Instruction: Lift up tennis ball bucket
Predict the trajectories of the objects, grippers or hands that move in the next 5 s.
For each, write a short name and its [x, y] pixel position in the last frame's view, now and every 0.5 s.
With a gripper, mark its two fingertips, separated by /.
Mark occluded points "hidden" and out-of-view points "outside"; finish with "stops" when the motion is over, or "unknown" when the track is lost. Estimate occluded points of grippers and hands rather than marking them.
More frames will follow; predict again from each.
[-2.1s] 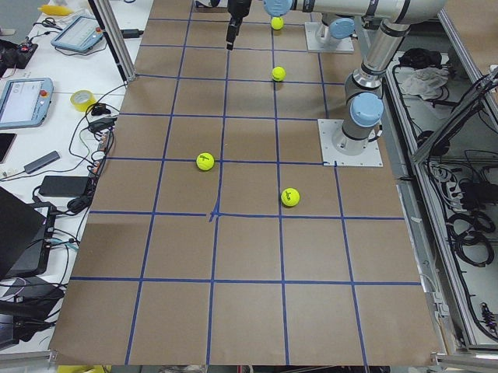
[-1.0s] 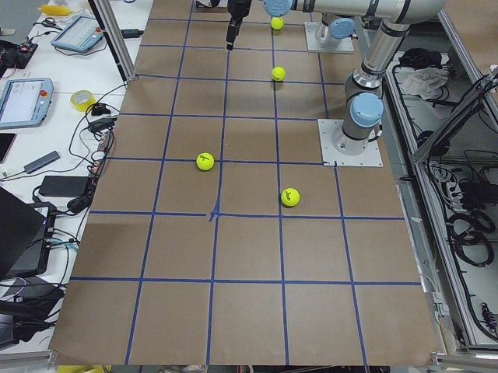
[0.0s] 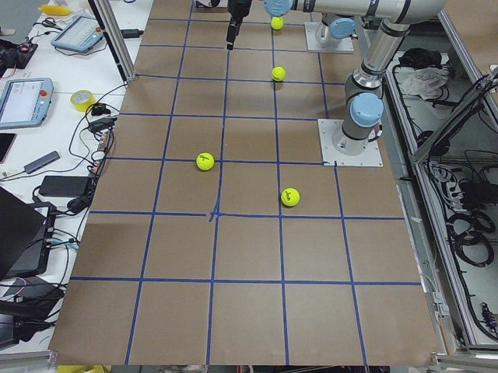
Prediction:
clear tennis ball can: [211, 2] [211, 2] [211, 2] [211, 2] [211, 2] [211, 2] [211, 2] [211, 2] [208, 0] [202, 6] [196, 13]
robot's right gripper: outside outside outside outside outside outside [200, 5]/outside [200, 6]/outside [194, 4]/outside [191, 3]/outside [191, 15]/[180, 10]

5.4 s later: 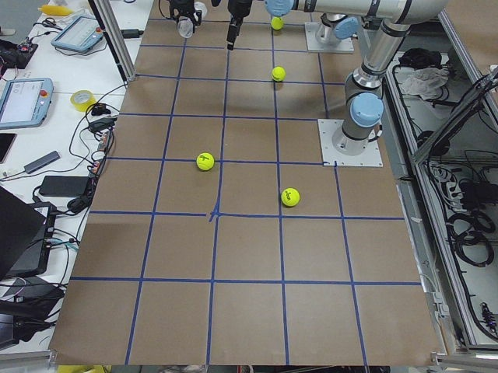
clear tennis ball can: [191, 19] [201, 45] [210, 65] [215, 73] [216, 75] [217, 78] [218, 80] [218, 80] [218, 80] hidden hidden
robot's left gripper: [230, 50]/[235, 37] [230, 50]/[235, 37] [230, 50]/[235, 37] [230, 50]/[236, 37] [230, 51]/[235, 37] [229, 52]/[234, 38] [226, 63]/[230, 48] [225, 80]/[226, 62] [221, 92]/[219, 73] [217, 93]/[213, 74] [217, 95]/[213, 77]
robot's right gripper: [195, 34]/[181, 30] [209, 63]/[195, 62] [218, 77]/[204, 76] [223, 86]/[208, 85] [224, 87]/[206, 86] [216, 75]/[197, 72] [208, 43]/[190, 38] [205, 8]/outside outside outside outside

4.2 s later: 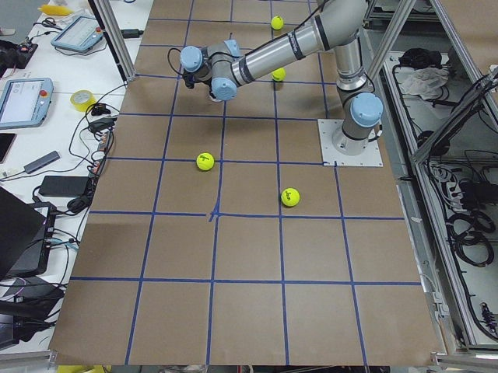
clear tennis ball can: [218, 80] hidden hidden hidden hidden [196, 74] [195, 76] [193, 79] stops
robot's left gripper: [220, 93]/[217, 74] [216, 93]/[212, 75] [216, 92]/[214, 80] [212, 78]/[211, 77] [205, 61]/[205, 60] [198, 60]/[198, 59] [195, 62]/[195, 61] [195, 67]/[195, 65] [190, 62]/[194, 53] [194, 43]/[199, 31] [224, 36]/[229, 24]

